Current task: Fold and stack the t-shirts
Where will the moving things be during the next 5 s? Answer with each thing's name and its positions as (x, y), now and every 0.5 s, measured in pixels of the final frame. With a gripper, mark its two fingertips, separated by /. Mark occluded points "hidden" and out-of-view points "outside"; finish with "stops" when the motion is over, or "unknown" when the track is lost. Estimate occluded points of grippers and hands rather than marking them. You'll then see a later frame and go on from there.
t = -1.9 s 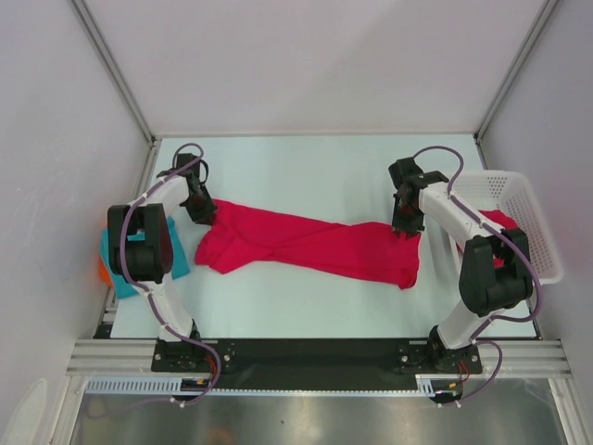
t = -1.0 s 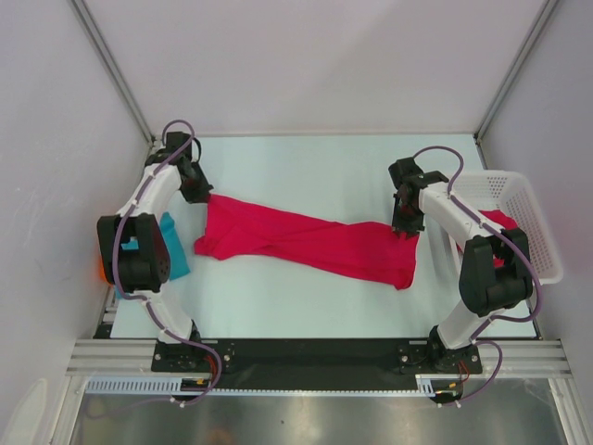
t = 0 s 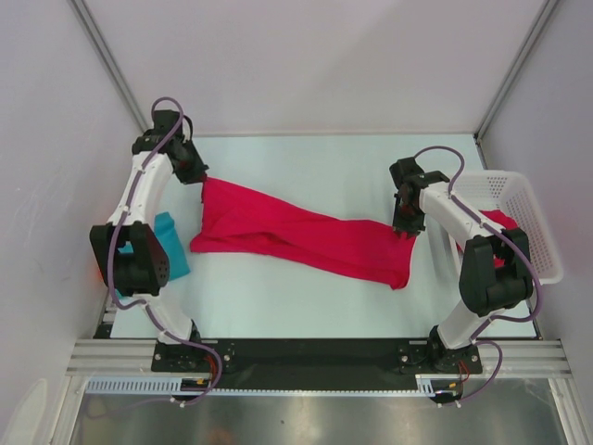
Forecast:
robot's left gripper: (205, 180)/(205, 179) (207, 192)/(219, 186) (217, 205)/(234, 198) (235, 215)/(252, 210) (229, 214)/(247, 209) (236, 221)/(242, 219) (236, 219)/(236, 219) (233, 240)/(234, 240) (228, 254)/(235, 251) (239, 231)/(247, 228) (230, 241)/(239, 238)
robot's right gripper: (401, 236)/(407, 237) (402, 237)/(407, 237) (401, 237)/(407, 237) (401, 237)/(406, 238) (400, 238)/(405, 238) (400, 238)/(405, 239) (400, 238)/(405, 239) (397, 246)/(402, 246) stops

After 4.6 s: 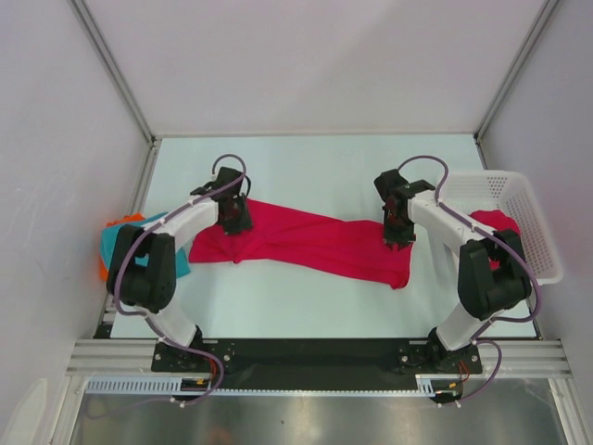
red t-shirt: (302, 240) (302, 240) (301, 240) (301, 240) (301, 240) (301, 240) (301, 240) (301, 240) (301, 240) (303, 239) (316, 225)
robot's left gripper: (241, 232)/(249, 230) (225, 243)/(233, 240) (212, 253)/(221, 250) (208, 255)/(217, 250) (212, 258)/(220, 253) (212, 257)/(220, 252) (211, 256)/(220, 251) (212, 253)/(220, 248) (212, 249)/(221, 245) stops
robot's right gripper: (393, 248)/(398, 248) (395, 248)/(400, 248) (391, 252)/(396, 252) (383, 245)/(387, 245) (349, 215)/(353, 215) (297, 217)/(307, 215) (287, 215)/(299, 213) (291, 210)/(304, 208) (289, 211)/(296, 211) (292, 214)/(292, 214) (320, 191)/(320, 191)

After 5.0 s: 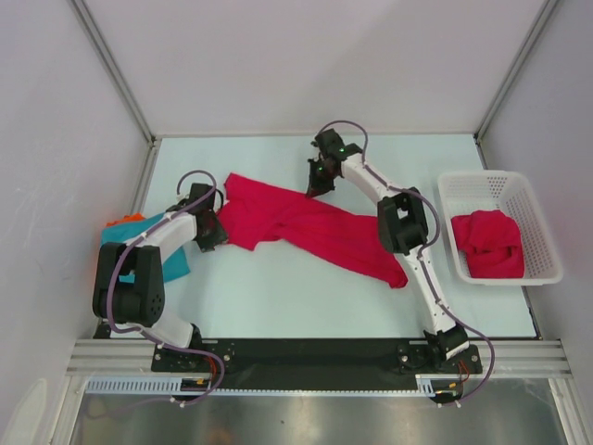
red t-shirt: (312, 227) (354, 199) (358, 201) (359, 202) (359, 202) (362, 202) (363, 202) (350, 207) (341, 215) (333, 228) (328, 236)
robot's left gripper: (213, 248)/(222, 243) (214, 242)/(223, 238) (260, 245)/(281, 239) (314, 259)/(335, 257) (366, 269)/(383, 263) (386, 282)/(404, 276) (393, 282)/(393, 282) (359, 284)/(359, 284) (324, 291)/(324, 291) (318, 301)/(318, 301) (303, 314)/(303, 314)
robot's right gripper: (310, 197)/(310, 197) (373, 169)/(373, 169) (385, 171)/(389, 172) (399, 165)/(406, 167) (395, 187)/(402, 187) (399, 186)/(405, 187) (403, 191)/(409, 192) (408, 197)/(414, 198) (396, 222)/(402, 222) (372, 254)/(380, 254) (354, 288)/(363, 287)

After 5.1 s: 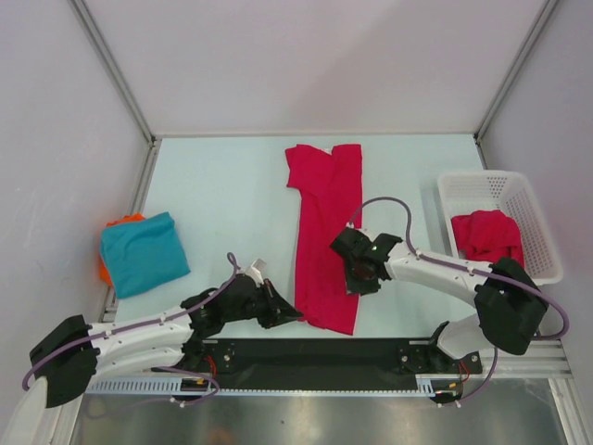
red t-shirt: (327, 236) (326, 238) (325, 239) (325, 245) (326, 222) (325, 213) stops
robot's left gripper: (302, 314)/(302, 314) (297, 318)/(297, 318) (295, 317)/(295, 317) (290, 318)/(290, 318) (306, 274)/(306, 274) (311, 233)/(311, 233) (306, 234)/(316, 224) (298, 240)/(308, 230) (279, 270)/(300, 257) (271, 272)/(292, 261) (263, 274)/(286, 264)
robot's right gripper: (351, 293)/(360, 293) (342, 322)/(353, 321) (341, 323)/(341, 323) (339, 331)/(339, 331) (354, 263)/(354, 263) (352, 225)/(352, 225) (352, 206)/(359, 206) (344, 233)/(352, 232) (356, 276)/(365, 275) (352, 279)/(361, 278) (357, 284)/(365, 283)

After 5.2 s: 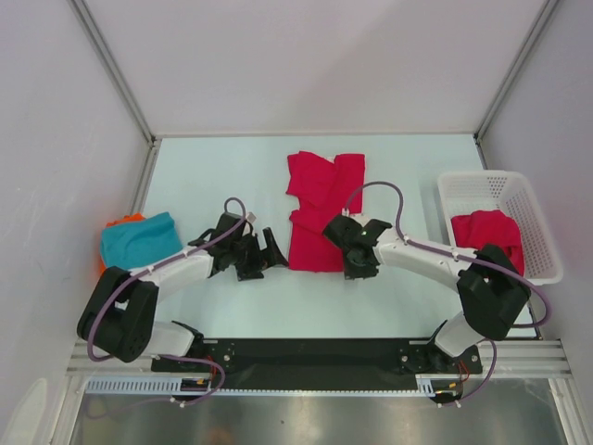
red t-shirt: (325, 211) (325, 211) (325, 212) (325, 212) (323, 219) (319, 230) (317, 231) (319, 222) stops
robot's left gripper: (264, 275)/(287, 264) (277, 267)/(299, 258) (289, 262)/(306, 255) (297, 263)/(298, 262) (295, 260)/(295, 260) (286, 253)/(286, 253) (290, 239)/(290, 239) (301, 194)/(301, 194) (291, 191)/(302, 182) (282, 197)/(295, 187) (272, 216)/(286, 208)
robot's right gripper: (354, 277)/(363, 276) (351, 267)/(361, 265) (350, 258)/(359, 256) (348, 268)/(351, 268) (347, 274)/(347, 274) (344, 269)/(344, 269) (348, 247)/(348, 247) (346, 201)/(346, 201) (349, 191)/(352, 191) (348, 190)/(354, 189) (325, 202)/(330, 201)

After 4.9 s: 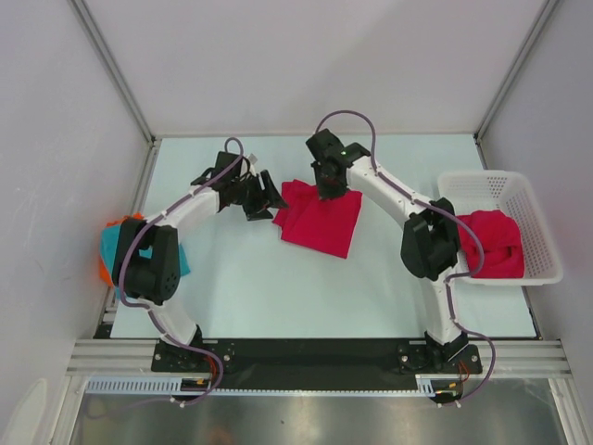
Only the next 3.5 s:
robot's left gripper: (273, 216)/(287, 207) (266, 229)/(282, 222) (256, 225)/(275, 218) (244, 247)/(265, 238) (225, 237)/(243, 226) (230, 255)/(248, 240) (242, 235)/(247, 217) (199, 185)/(214, 180)
robot's right gripper: (326, 199)/(331, 198) (323, 205)/(328, 204) (324, 200)/(329, 199) (316, 209)/(322, 207) (328, 231)/(334, 230) (332, 218)/(342, 216) (343, 207)/(355, 207) (337, 206)/(350, 207)

